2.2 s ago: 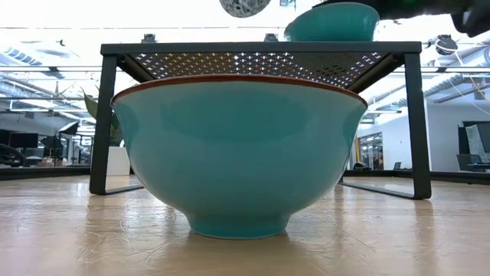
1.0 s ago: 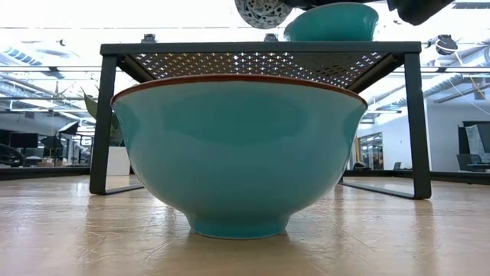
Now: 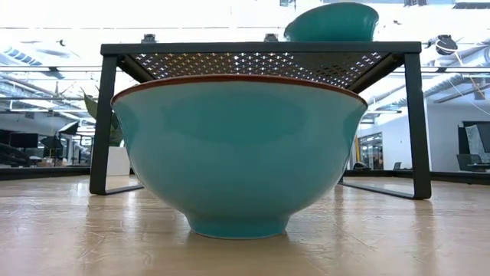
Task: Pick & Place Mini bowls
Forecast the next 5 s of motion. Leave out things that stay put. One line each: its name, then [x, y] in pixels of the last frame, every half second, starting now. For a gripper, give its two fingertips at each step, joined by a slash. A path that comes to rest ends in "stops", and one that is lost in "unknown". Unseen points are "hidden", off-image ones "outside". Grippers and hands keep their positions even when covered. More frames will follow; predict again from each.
teal bowl: hidden hidden hidden hidden [335, 0] [339, 1] [337, 3] [316, 2] hidden hidden hidden
robot's right gripper: outside outside outside outside [342, 1]/[342, 1] [344, 29]/[344, 29] [342, 35]/[342, 35] [324, 31]/[324, 31] outside [300, 10]/[300, 10] outside

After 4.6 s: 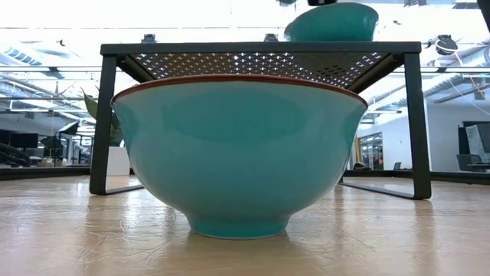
teal bowl: hidden hidden hidden [346, 0] [349, 1] [332, 2] [334, 3] [336, 7] [334, 15] [332, 19] [332, 19]
robot's right gripper: [302, 3]/[302, 3] outside [307, 4]/[307, 4] outside [364, 17]/[364, 17] [340, 22]/[340, 22] [339, 35]/[339, 35] [338, 48]/[338, 48] [336, 45]/[338, 52] [333, 46]/[337, 57] [338, 25]/[342, 38]

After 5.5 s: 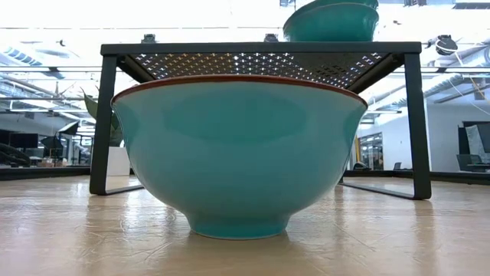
robot's right gripper: outside [324, 0]/[324, 1] [319, 12]/[319, 12] [321, 2]/[321, 2] outside outside outside outside outside [265, 12]/[265, 12] outside

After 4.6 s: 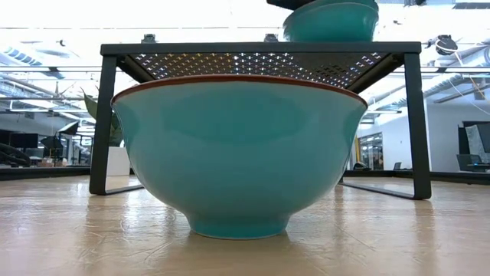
robot's left gripper: outside outside outside outside outside [144, 34]/outside [150, 88]/[197, 54] [103, 155]/[151, 139] [111, 170]/[156, 153] [109, 171]/[159, 153] [117, 170]/[168, 153]
robot's right gripper: [267, 5]/[267, 5] outside outside outside outside outside outside outside outside stops

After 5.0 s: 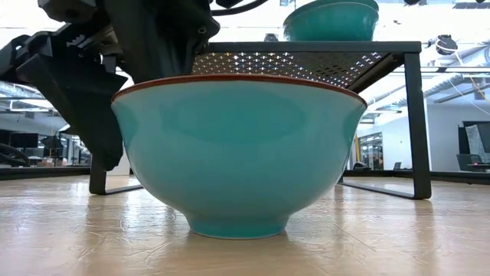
robot's left gripper: [117, 170]/[168, 153] [126, 169]/[175, 152] [127, 169]/[176, 152] [128, 168]/[176, 152] [128, 168]/[174, 153] [125, 169]/[172, 153] [137, 184]/[186, 168] [150, 180]/[196, 161] [143, 182]/[190, 164] [138, 183]/[186, 166] [147, 181]/[178, 170]

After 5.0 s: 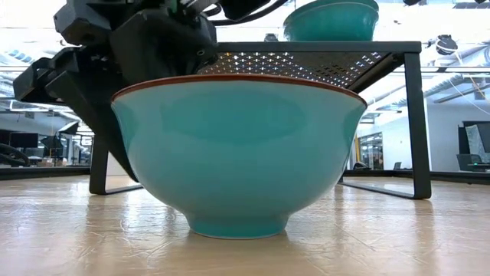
robot's left gripper: [147, 181]/[178, 170] [164, 174]/[166, 173] [161, 175]/[163, 174] [159, 176]/[162, 175] [189, 130]/[191, 129] outside outside outside outside outside outside

